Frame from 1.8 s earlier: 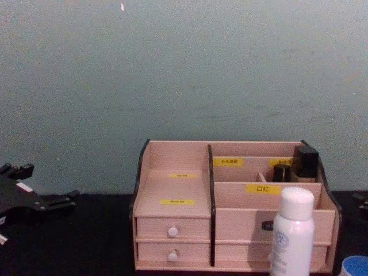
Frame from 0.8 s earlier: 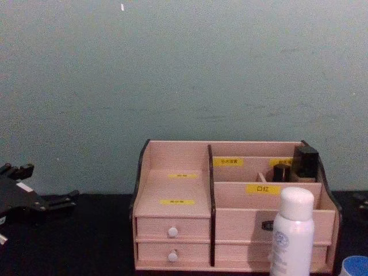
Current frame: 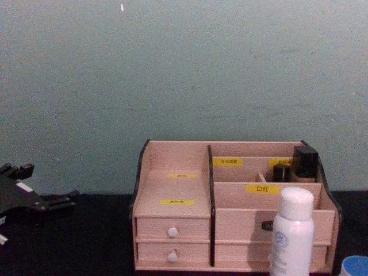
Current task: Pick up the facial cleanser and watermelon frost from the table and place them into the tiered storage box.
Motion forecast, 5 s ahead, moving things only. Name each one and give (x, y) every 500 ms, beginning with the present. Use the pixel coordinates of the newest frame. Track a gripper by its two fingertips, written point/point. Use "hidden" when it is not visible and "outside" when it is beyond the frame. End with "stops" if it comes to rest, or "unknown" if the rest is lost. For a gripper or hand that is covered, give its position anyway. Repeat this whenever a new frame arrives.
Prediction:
white spray bottle: (293, 246) (293, 246) (293, 246) (293, 246) (293, 246) (293, 246) (292, 246) (292, 247) (292, 240) (291, 212) (279, 142)
robot's right gripper: outside outside (345, 265)/outside (308, 271)/(332, 233) (281, 261)/(307, 227) (264, 252)/(292, 222) (264, 251)/(291, 222) (268, 245)/(287, 225) (269, 244)/(286, 226) (271, 210)/(287, 194) (258, 128)/(275, 118)

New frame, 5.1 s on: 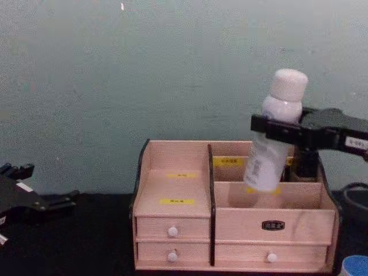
white spray bottle: (276, 130) (264, 115) (259, 121) (253, 132) (248, 145) (247, 156) (246, 159) (244, 161) stops
robot's right gripper: (256, 121)/(273, 112) (245, 108)/(263, 99) (241, 114)/(259, 105) (236, 123)/(253, 115) (231, 140)/(248, 132) (230, 153)/(247, 145) (230, 153)/(247, 145) (225, 155)/(253, 142) (234, 141)/(263, 127) (283, 125)/(313, 110) (353, 185)/outside

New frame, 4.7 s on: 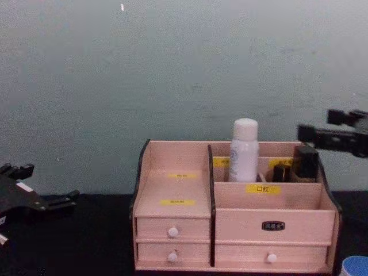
clear jar with blue lid: (355, 275) (355, 275) (355, 275) (355, 275) (355, 275) (355, 275) (355, 275) (355, 275) (355, 275) (337, 261) (313, 240)
robot's right gripper: (306, 135)/(335, 119) outside outside outside outside outside outside outside outside outside (346, 268)/(360, 246)

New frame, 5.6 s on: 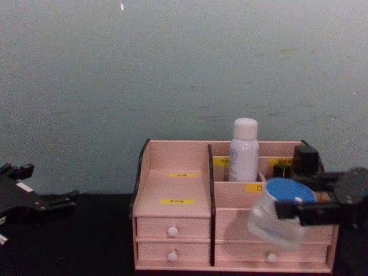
clear jar with blue lid: (282, 214) (233, 183) (204, 168) (182, 172) (177, 168) (176, 168) (178, 171) (179, 172) (180, 172) (178, 174) (178, 175)
robot's right gripper: (278, 206)/(291, 184) (226, 176)/(242, 157) (197, 162)/(214, 145) (174, 163)/(192, 148) (168, 158)/(187, 145) (168, 159)/(187, 148) (171, 163)/(190, 153) (172, 163)/(191, 153) (172, 164)/(191, 153) (168, 166)/(195, 152) (169, 164)/(196, 149)

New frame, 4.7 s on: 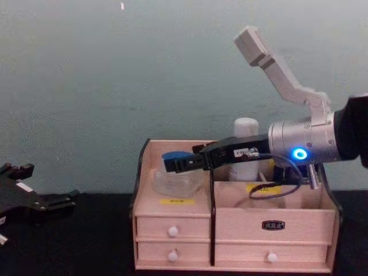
robot's right gripper: (168, 166)/(195, 152) (171, 153)/(199, 137) (191, 136)/(217, 119) (229, 164)/(254, 143) (279, 160)/(309, 143) outside outside outside stops

